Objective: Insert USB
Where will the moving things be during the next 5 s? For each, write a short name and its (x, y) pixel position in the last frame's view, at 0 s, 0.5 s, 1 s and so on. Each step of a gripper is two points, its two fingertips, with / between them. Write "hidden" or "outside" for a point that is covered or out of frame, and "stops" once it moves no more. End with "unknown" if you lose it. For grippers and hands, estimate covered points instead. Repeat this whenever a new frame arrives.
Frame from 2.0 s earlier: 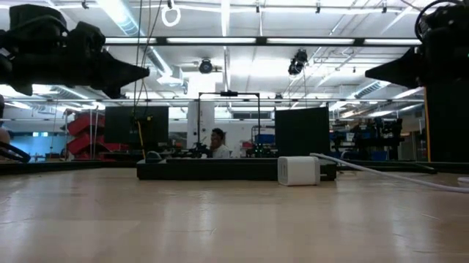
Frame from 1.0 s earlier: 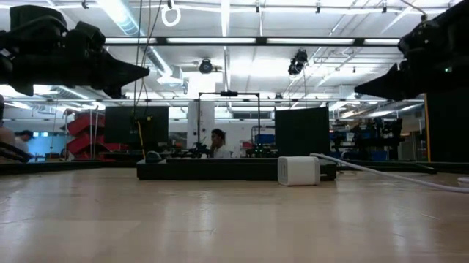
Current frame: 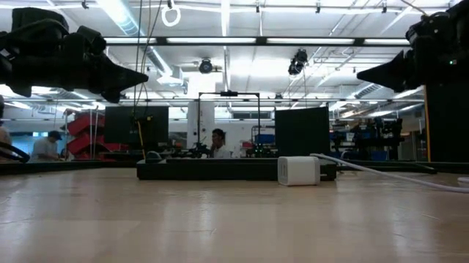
robot's left gripper: (146, 76)/(146, 76) (146, 77)/(146, 77) (145, 76)/(145, 76) (144, 69)/(144, 69) (137, 55)/(137, 55) (128, 53)/(128, 53) (130, 59)/(130, 59) (131, 79)/(131, 79) (131, 83)/(131, 83) stops
robot's right gripper: (357, 75)/(357, 75) (359, 81)/(359, 81) (357, 78)/(357, 78) (358, 79)/(358, 79) (356, 87)/(356, 87) stops

